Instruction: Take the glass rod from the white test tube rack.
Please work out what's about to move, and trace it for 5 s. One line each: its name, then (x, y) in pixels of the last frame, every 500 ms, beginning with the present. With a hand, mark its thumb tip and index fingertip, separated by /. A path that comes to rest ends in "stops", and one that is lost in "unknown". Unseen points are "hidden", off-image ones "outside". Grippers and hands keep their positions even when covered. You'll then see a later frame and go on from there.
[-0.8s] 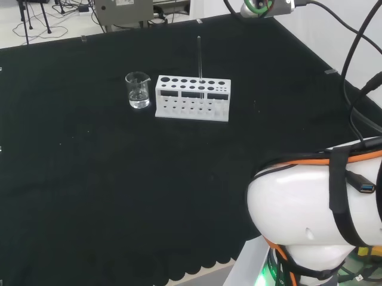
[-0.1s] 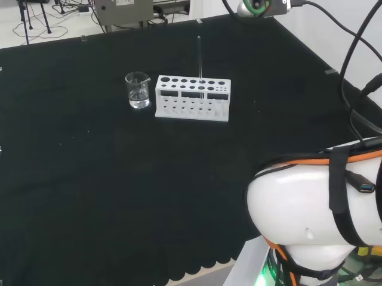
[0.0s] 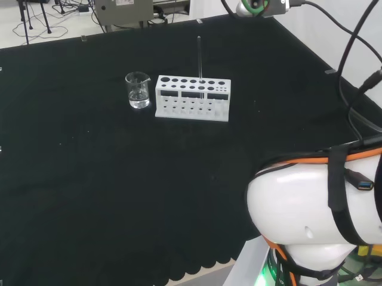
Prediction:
white robot hand: outside outside outside outside (191, 5)/(181, 6) (196, 8)/(187, 8) (196, 22)/(188, 22) (196, 33)/(189, 33) (198, 41)/(191, 40) (199, 47)/(192, 46) (200, 50)/(194, 49)

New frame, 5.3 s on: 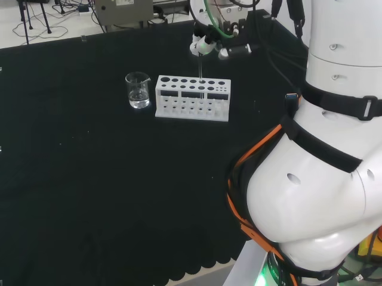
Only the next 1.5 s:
clear glass rod: (201, 73) (201, 67) (201, 60) (201, 54)
white robot hand: (201, 50)/(195, 49) (200, 47)/(194, 46) (200, 44)/(194, 43) (199, 41)/(193, 40)

